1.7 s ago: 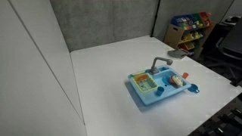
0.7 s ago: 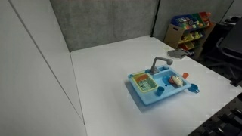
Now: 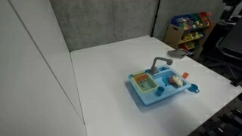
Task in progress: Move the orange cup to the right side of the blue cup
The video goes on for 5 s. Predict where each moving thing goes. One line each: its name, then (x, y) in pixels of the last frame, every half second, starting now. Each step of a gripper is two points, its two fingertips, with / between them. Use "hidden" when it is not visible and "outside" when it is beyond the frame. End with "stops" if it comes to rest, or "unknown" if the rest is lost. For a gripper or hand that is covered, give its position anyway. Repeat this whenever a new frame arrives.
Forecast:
gripper: outside/(225, 20) (230, 18)/(213, 19) (222, 26)/(206, 26) (212, 37)/(197, 38) (211, 39)/(195, 39) (211, 38)/(195, 38) (204, 39)/(190, 37) (199, 44)/(186, 43) (198, 53)/(185, 52) (195, 60)/(184, 59) (194, 61)/(183, 61)

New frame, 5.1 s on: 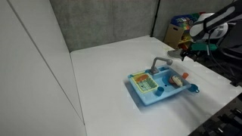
orange cup: (185, 76) (185, 76) (185, 76) (185, 76) (185, 76) (185, 76) (185, 76) (185, 75) (187, 74) (193, 74) (197, 75)
gripper: (194, 61)/(183, 61) (196, 65)/(184, 65) (195, 71)/(184, 71) (194, 73)/(183, 74) (192, 74)/(182, 75) (190, 73)/(180, 75) (189, 74)/(179, 75) (186, 75)/(181, 76) (189, 73)/(184, 74) (195, 72)/(190, 73) (200, 74)/(195, 75)

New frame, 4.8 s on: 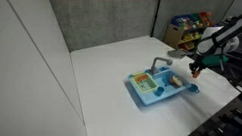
orange cup: (196, 74) (198, 75) (199, 77) (200, 81) (203, 86) (204, 85) (205, 84) (204, 83) (202, 82) stops
gripper: (198, 73)/(193, 74) (201, 75)/(196, 75) (200, 76)/(196, 77) (201, 80)/(196, 80) (204, 84)/(199, 86) (204, 86)/(200, 88) (206, 84)/(202, 86) (204, 81)/(200, 82) (203, 81)/(199, 82) (204, 81)/(198, 82) (206, 80)/(196, 82)

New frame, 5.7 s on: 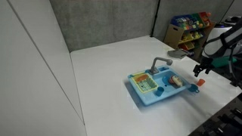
gripper: (206, 74)/(196, 77) (211, 71)/(201, 74) (212, 72)/(202, 75) (211, 71)/(201, 74) (211, 62)/(201, 66) (219, 57)/(210, 61) (231, 49)/(223, 52) (240, 38)/(231, 42) outside/(232, 41) outside/(232, 41) outside

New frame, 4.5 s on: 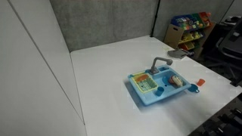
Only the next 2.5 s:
gripper: outside/(232, 42) outside outside outside outside outside

